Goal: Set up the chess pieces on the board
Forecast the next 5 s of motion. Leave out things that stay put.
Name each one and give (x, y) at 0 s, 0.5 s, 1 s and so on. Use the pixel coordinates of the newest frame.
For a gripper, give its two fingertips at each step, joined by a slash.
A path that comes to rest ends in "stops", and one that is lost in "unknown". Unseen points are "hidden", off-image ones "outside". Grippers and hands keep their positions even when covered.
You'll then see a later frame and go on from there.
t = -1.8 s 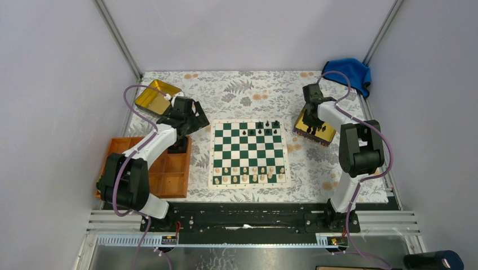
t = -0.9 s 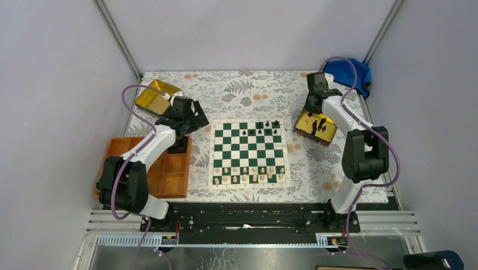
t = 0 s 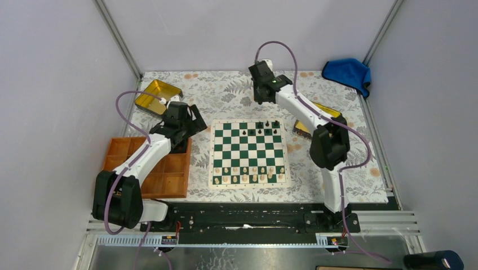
black chess queen: (260, 101) (246, 111) (243, 118) (243, 122) stops
robot's right gripper: (260, 99)/(262, 98) (245, 108)/(247, 108) (242, 115)/(244, 115) (243, 120)/(245, 119) (243, 122)/(244, 121) (242, 121)/(244, 121) (241, 121)/(246, 120) (260, 92)/(270, 91) (312, 111)/(321, 114) (312, 117)/(320, 120) (313, 120)/(320, 123)

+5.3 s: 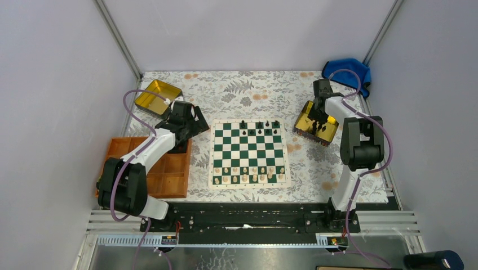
black chess bishop: (314, 124) (314, 124) (314, 124) hidden hidden hidden hidden hidden (235, 123) stops
robot's left gripper: (189, 135)/(206, 127) (188, 135)/(206, 126) (188, 135)/(206, 127) (187, 135)/(205, 127) (185, 135)/(203, 127) (184, 136)/(202, 127) (184, 140)/(202, 131) (184, 141)/(202, 132) stops
robot's right gripper: (314, 120)/(319, 122) (314, 121)/(317, 123) (315, 122)/(316, 122) (315, 111)/(316, 111) (275, 96)/(276, 96) (237, 106)/(238, 106) (232, 116)/(233, 115) (233, 123)/(234, 123) (236, 122)/(237, 122) stops

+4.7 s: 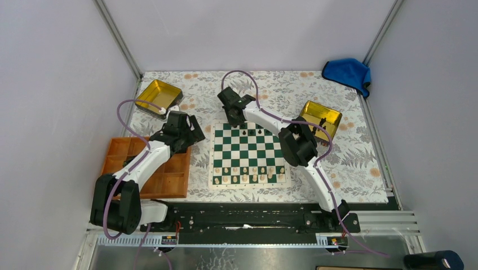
black chess king: hidden hidden hidden (314, 131) (314, 131) (314, 131) (314, 131) (314, 131) (313, 131) (313, 122) (307, 110)
robot's right gripper: (235, 124)/(236, 124) (233, 125)/(238, 123) (232, 116)/(237, 114) (281, 91)/(287, 91) (312, 118)/(317, 120) (313, 122)/(318, 124) (314, 125)/(318, 127) (313, 127)/(317, 129) (314, 128)/(316, 128) (315, 121)/(316, 121) (309, 109)/(311, 109)

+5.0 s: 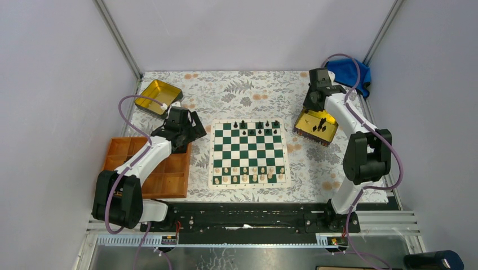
black chess king: (307, 109) (281, 99) (271, 104) (261, 109) (254, 114) (251, 119) (251, 121) stops
robot's right gripper: (308, 108)/(309, 108) (282, 98)/(283, 98) (259, 103)/(261, 103) (257, 107)/(258, 107) (253, 114)/(254, 114) (251, 117)/(252, 117) (250, 118)/(252, 118) stops

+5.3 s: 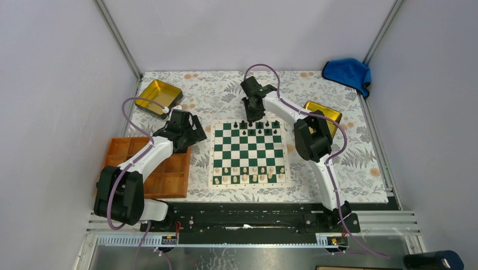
black chess pawn: hidden hidden hidden hidden hidden hidden (315, 128) (315, 128) (315, 127) (314, 125) (314, 116)
robot's right gripper: (250, 122)/(253, 121) (249, 122)/(252, 122) (248, 121)/(252, 120) (249, 113)/(256, 111) (280, 107)/(294, 107) (307, 118)/(316, 121) (313, 122)/(321, 125) (312, 123)/(319, 125) (313, 124)/(317, 126) (315, 125)/(316, 125) (316, 115)/(316, 115)

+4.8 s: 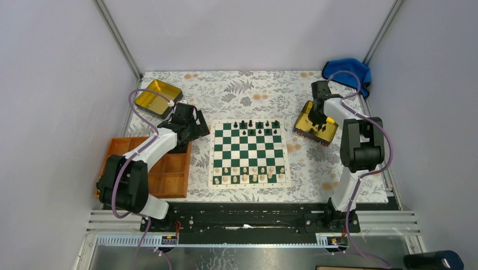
black chess pawn: (314, 125) hidden hidden hidden hidden hidden hidden (235, 133) stops
robot's left gripper: (188, 139)/(206, 132) (187, 138)/(206, 131) (185, 142)/(203, 135) (183, 145)/(201, 137) stops
robot's right gripper: (316, 122)/(316, 123) (299, 102)/(300, 103) (253, 110)/(254, 110) (235, 125)/(235, 125) (235, 127)/(235, 126) (235, 129)/(236, 129) (235, 130)/(235, 130) (235, 131)/(236, 131) (234, 132)/(237, 130) (233, 128)/(237, 126) (261, 103)/(266, 103)

